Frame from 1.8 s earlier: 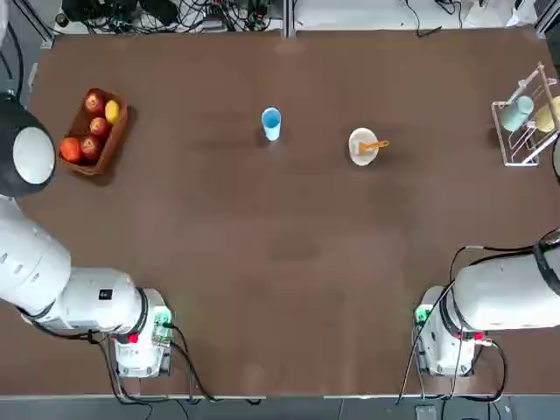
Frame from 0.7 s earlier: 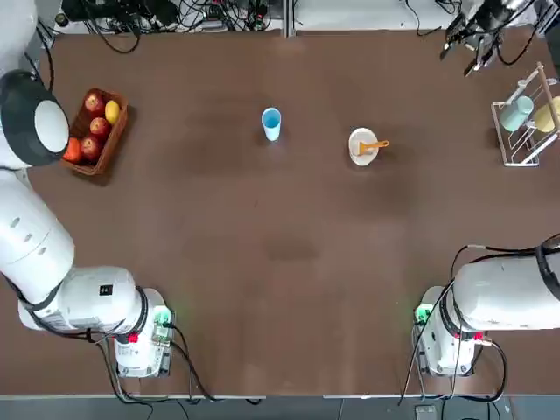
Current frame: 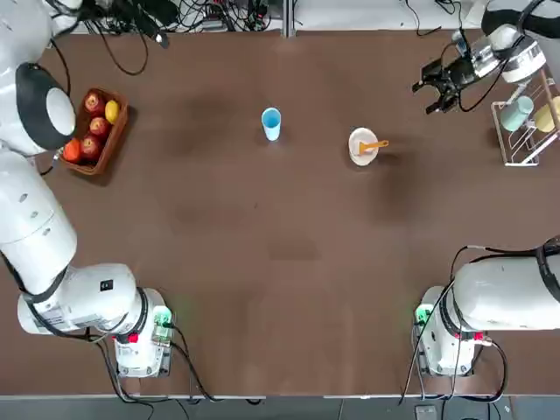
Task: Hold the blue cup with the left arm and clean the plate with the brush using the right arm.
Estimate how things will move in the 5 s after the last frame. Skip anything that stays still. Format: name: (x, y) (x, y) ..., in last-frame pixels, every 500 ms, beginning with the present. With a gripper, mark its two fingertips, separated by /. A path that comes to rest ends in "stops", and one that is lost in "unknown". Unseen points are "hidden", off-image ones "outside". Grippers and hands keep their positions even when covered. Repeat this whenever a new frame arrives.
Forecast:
left gripper: (166, 46)/(174, 29) (192, 81)/(199, 66) (215, 104)/(222, 87) (238, 125)/(245, 104) (253, 130)/(259, 107) (259, 133)/(264, 110) (265, 136)/(269, 113) (271, 138)/(275, 115) (274, 138)/(277, 119) stops
right gripper: (412, 90)/(426, 112) (402, 116)/(411, 135) (393, 131)/(403, 146) (386, 143)/(396, 156) (387, 142)/(392, 158) (382, 141)/(386, 156) (377, 140)/(380, 153) (375, 138)/(378, 151) stops

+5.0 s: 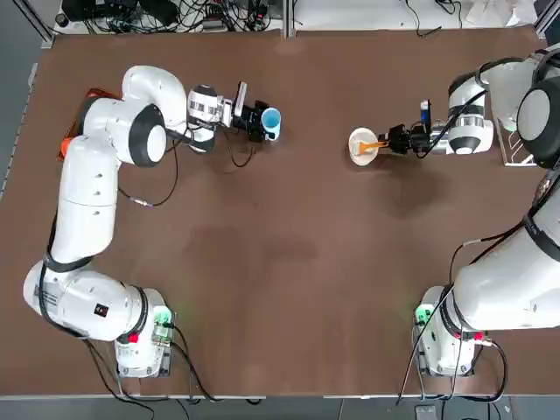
orange-handled brush: (368, 146) (368, 146) (368, 146) (368, 145) (368, 145) (367, 138) (367, 132) (355, 123) (337, 105) (321, 97) (304, 102)
right gripper: (377, 137)/(379, 149) (378, 137)/(380, 148) (378, 139)/(380, 146) (379, 140)/(380, 145) (379, 140)/(380, 145) (378, 133)/(380, 137) (379, 124)/(381, 128) (366, 112)/(369, 116) (346, 91)/(350, 94) (327, 81)/(330, 83) (307, 85)/(311, 86)

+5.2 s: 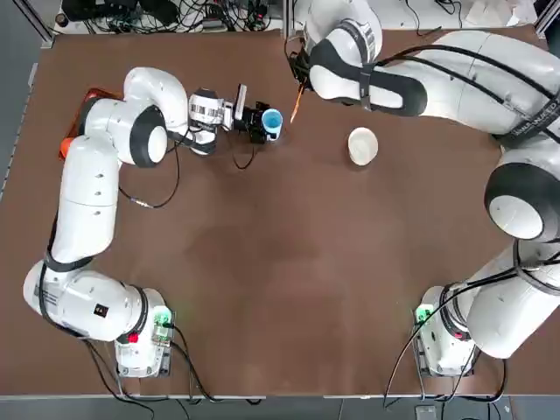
orange-handled brush: (297, 104) (279, 109) (276, 108) (273, 107) (276, 105) (276, 108) (275, 111) (273, 113) (272, 115) (273, 117) (275, 118)
right gripper: (300, 87)/(304, 88) (279, 95)/(283, 96) (277, 94)/(280, 94) (275, 92)/(278, 93) (277, 90)/(281, 90) (277, 93)/(281, 94) (277, 95)/(280, 96) (275, 97)/(278, 98) (274, 99)/(277, 100) stops

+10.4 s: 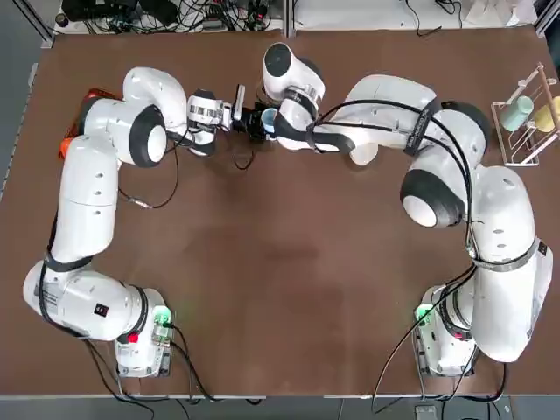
orange-handled brush: (274, 122) (272, 117) (272, 111) (288, 97) (304, 83) (328, 72) (354, 72) (369, 81) (375, 91) (379, 101) (376, 109)
left gripper: (275, 136)/(277, 121) (275, 136)/(277, 121) (275, 137)/(277, 120) (271, 137)/(273, 116) (267, 136)/(270, 112) (261, 136)/(266, 111) (241, 125)/(246, 100) (209, 112)/(214, 90) (188, 92)/(191, 75) (170, 70)/(172, 59) (161, 51)/(165, 38)
right gripper: (275, 107)/(278, 108) (274, 102)/(277, 102) (275, 94)/(278, 95) (291, 79)/(294, 80) (307, 63)/(310, 64) (332, 49)/(335, 51) (358, 48)/(362, 50) (374, 59)/(378, 61) (381, 70)/(385, 73) (386, 81)/(390, 84) (384, 90)/(389, 94)

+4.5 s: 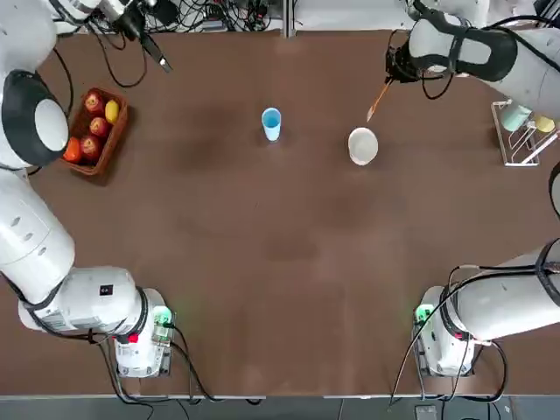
orange-handled brush: (379, 101) (376, 109) (375, 117) (375, 121) (373, 124) (372, 129) (370, 132) (368, 135) (365, 138) stops
left gripper: (170, 70)/(172, 59) (161, 51)/(165, 38) (155, 36)/(159, 22) outside outside outside outside outside outside outside outside
right gripper: (386, 81)/(390, 84) (384, 90)/(389, 94) (384, 99)/(388, 103) (386, 103)/(389, 108) (384, 108)/(387, 114) (383, 114)/(386, 119) (381, 117)/(384, 123) (380, 120)/(383, 126) (378, 122)/(382, 128) stops

